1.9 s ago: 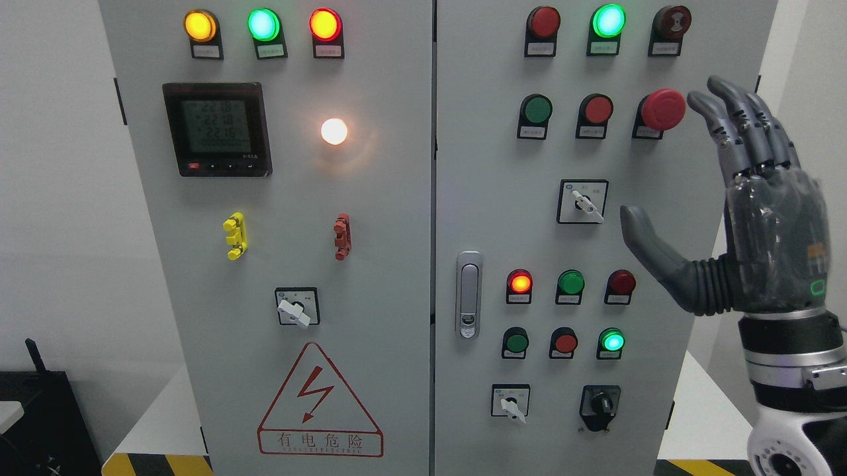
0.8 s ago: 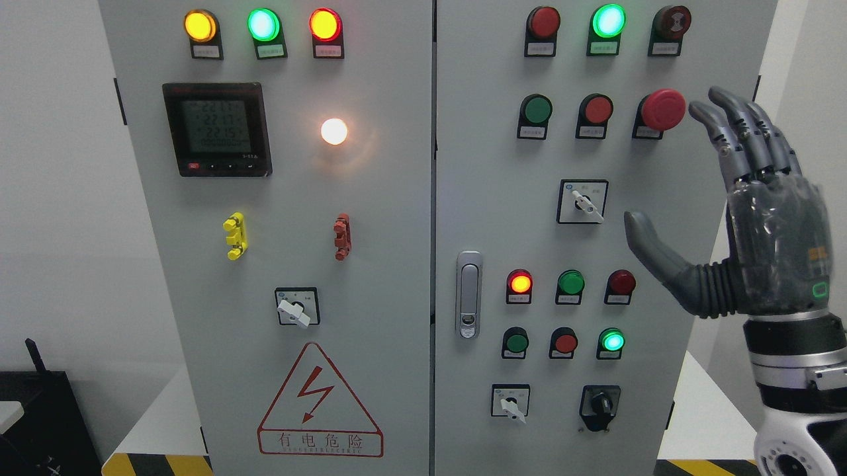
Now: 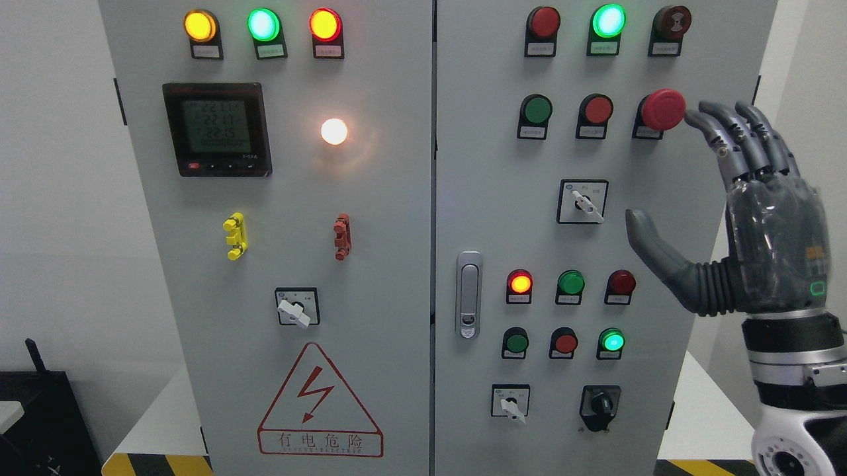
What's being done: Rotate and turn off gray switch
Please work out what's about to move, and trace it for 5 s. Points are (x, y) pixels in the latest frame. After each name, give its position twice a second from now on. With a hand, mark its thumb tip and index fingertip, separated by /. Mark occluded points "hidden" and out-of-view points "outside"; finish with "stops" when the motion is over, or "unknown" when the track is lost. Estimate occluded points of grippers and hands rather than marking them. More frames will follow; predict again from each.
gray five-fingered robot hand: (633, 213)/(687, 116) (640, 204)/(686, 133) (615, 211)/(655, 177) (590, 217)/(629, 202) (572, 217)/(613, 206) (568, 216)/(608, 206) (567, 213)/(606, 205) (566, 211)/(606, 204) (566, 209)/(605, 205) stops

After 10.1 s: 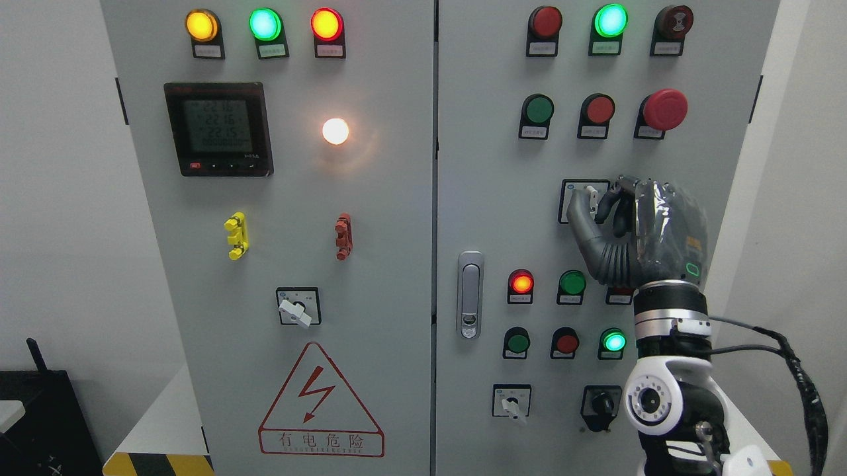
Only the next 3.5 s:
gray five-fingered robot hand: (578, 192)/(598, 219) (579, 192)/(601, 218) (580, 192)/(603, 217) (578, 211)/(601, 219) (576, 242)/(597, 222) (588, 269)/(610, 212) (616, 284)/(650, 196) (629, 292)/(668, 193)

